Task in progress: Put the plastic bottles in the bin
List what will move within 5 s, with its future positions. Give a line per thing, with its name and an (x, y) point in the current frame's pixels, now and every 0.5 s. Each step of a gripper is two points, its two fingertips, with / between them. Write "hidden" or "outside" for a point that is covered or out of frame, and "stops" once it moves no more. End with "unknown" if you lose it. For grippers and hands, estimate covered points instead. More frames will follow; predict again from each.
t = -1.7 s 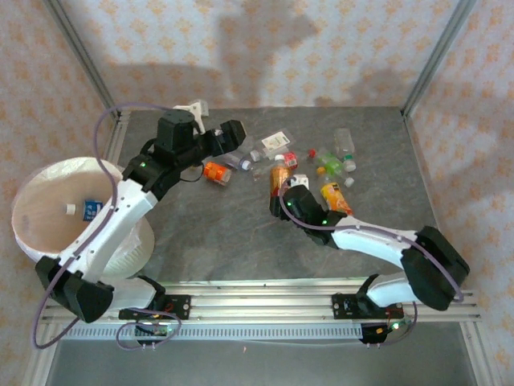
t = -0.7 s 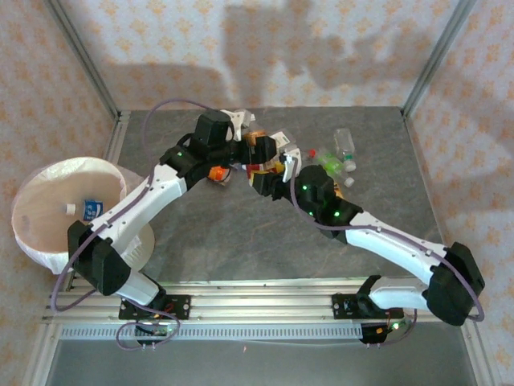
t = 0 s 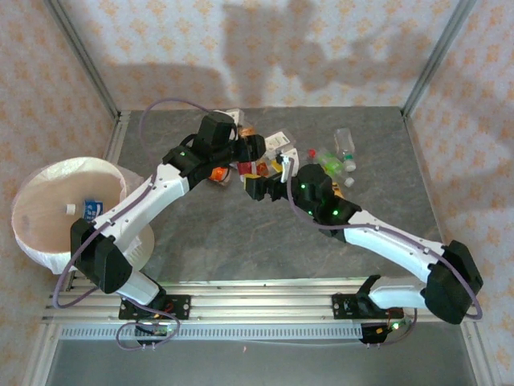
amber tea bottle with red label: (248, 147) (202, 139) (136, 138) (73, 156) (80, 184) (91, 194) (104, 208) stops
robot's left gripper: (243, 145)/(261, 143) (190, 128)/(210, 123) (122, 129)/(147, 119) (38, 159)/(58, 138) (64, 191)/(73, 170) (82, 197)/(91, 173) (80, 198)/(91, 167) (69, 194)/(81, 160) (127, 150)/(148, 127) (182, 140)/(211, 126) (204, 158)/(230, 144)
robot's right gripper: (247, 175)/(271, 163) (256, 169)/(283, 160) (259, 163)/(287, 160) (254, 162)/(282, 158) (256, 163)/(284, 159) (257, 165)/(285, 162) (261, 168)/(290, 165) (263, 167)/(292, 164) (288, 165)/(317, 164) (302, 172)/(331, 174) (303, 169)/(332, 173)

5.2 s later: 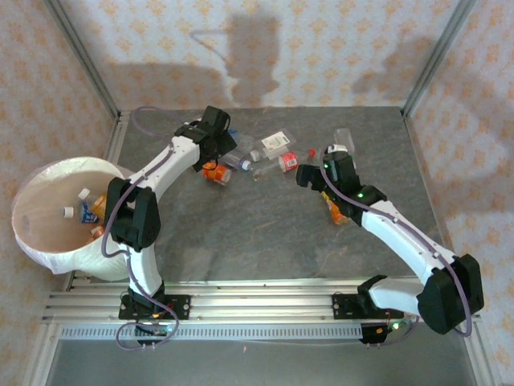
small bottle with orange label: (211, 170) (211, 170) (212, 174) (214, 174) (220, 164) (218, 154) hidden hidden hidden hidden (47, 234)
robot's left gripper: (202, 160)/(225, 145) (198, 177)/(215, 161) (203, 181)/(216, 170) (208, 176)/(220, 169) (216, 161)/(230, 154) (208, 141)/(224, 135) (175, 114)/(194, 109) (65, 126)/(89, 117) (22, 174)/(46, 163) (18, 226)/(38, 214) (17, 233)/(49, 207)
robot's right gripper: (304, 170)/(333, 173) (310, 172)/(339, 176) (310, 172)/(339, 176) (307, 177)/(335, 180) (297, 178)/(324, 176) (290, 177)/(316, 174) (285, 179)/(311, 174) (278, 175)/(304, 170) (271, 174)/(296, 169) stops

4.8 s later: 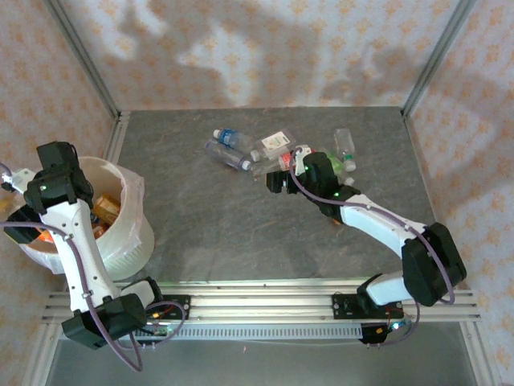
small bottle with orange label: (42, 233) (55, 234) (69, 235) (83, 236) stops
orange juice bottle with yellow cap: (334, 198) (334, 198) (334, 198) (334, 198) (334, 198) (332, 199) (328, 199) (311, 174) (294, 165) (286, 162) (278, 160)
robot's left gripper: (15, 232)/(42, 212) (35, 221)/(65, 191) (91, 170)/(115, 144) (189, 150)/(214, 136) (214, 149)/(240, 137) (219, 148)/(244, 137) (223, 152)/(247, 140) (245, 149)/(265, 140) (280, 155)/(297, 149) (290, 153)/(303, 151) (284, 150)/(294, 148)
robot's right gripper: (270, 175)/(295, 170) (268, 175)/(293, 171) (277, 167)/(304, 166) (318, 167)/(346, 171) (327, 187)/(355, 193) (321, 208)/(347, 214) (321, 217)/(341, 219) (304, 196)/(319, 197) (281, 188)/(292, 187) (274, 188)/(283, 187) (271, 185)/(285, 183)

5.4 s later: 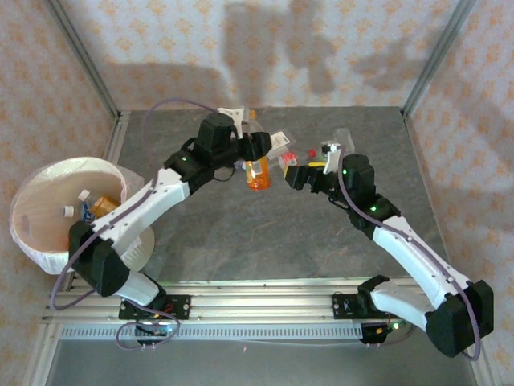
orange juice bottle with yellow cap: (255, 152) (173, 139) (71, 153) (85, 173) (99, 192) (108, 209) (108, 214) hidden hidden hidden hidden
robot's left gripper: (255, 139)/(269, 138) (158, 120)/(179, 117) (48, 147)/(70, 133) (41, 186)/(59, 171) (66, 201)/(86, 183) (76, 196)/(103, 172) (97, 172)/(123, 152) (156, 139)/(179, 131) (211, 134)/(239, 126) (209, 138)/(237, 126) (204, 140)/(232, 128)
robot's right gripper: (287, 168)/(309, 166) (309, 166)/(336, 171) (309, 168)/(336, 175) (307, 167)/(334, 173) (304, 167)/(330, 174) (302, 166)/(328, 173) (300, 164)/(327, 171) (303, 161)/(330, 168) (313, 158)/(340, 166) (334, 167)/(362, 170) (330, 184)/(353, 179)

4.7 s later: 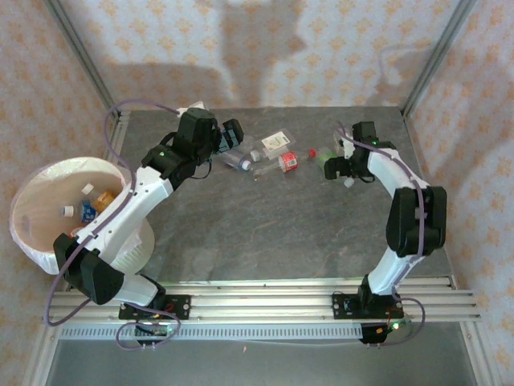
bottle with green label: (333, 166) (331, 167) (329, 169) (330, 166) (331, 159) (303, 150) (275, 149) (267, 152) (258, 151) (233, 145) (186, 135)
robot's left gripper: (206, 140)/(235, 128) (203, 141)/(231, 129) (201, 141)/(229, 128) (205, 144)/(233, 131) (219, 146)/(246, 135) (250, 149)/(272, 139) (262, 145)/(284, 136) (263, 142)/(275, 137) (256, 141)/(268, 136) (225, 131)/(239, 127) (172, 119)/(191, 115)
robot's right gripper: (330, 173)/(355, 171) (331, 186)/(351, 181) (331, 189)/(342, 185) (332, 186)/(340, 185) (328, 180)/(336, 180) (299, 176)/(305, 175) (274, 174)/(279, 171) (268, 181)/(281, 173) (275, 172)/(298, 163) (297, 166)/(325, 163) (297, 161)/(325, 159)

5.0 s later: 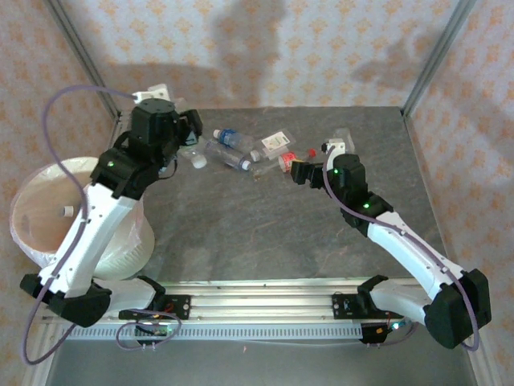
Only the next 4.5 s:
bottle with green label: (186, 135) hidden hidden hidden hidden hidden (83, 231) stops
robot's left gripper: (174, 120)/(192, 115) (80, 119)/(103, 109) (36, 173)/(55, 161) (14, 216)/(39, 193) (30, 199)/(59, 169) (75, 162)/(103, 135) (173, 118)/(203, 104) (214, 135)/(237, 119) (210, 156)/(226, 139) (209, 164)/(222, 150)
robot's right gripper: (297, 161)/(325, 159) (297, 162)/(325, 160) (296, 164)/(324, 162) (293, 164)/(321, 162) (294, 163)/(322, 161) (297, 161)/(326, 160) (302, 157)/(332, 158) (313, 159)/(343, 162) (315, 166)/(346, 169) (316, 167)/(347, 169)

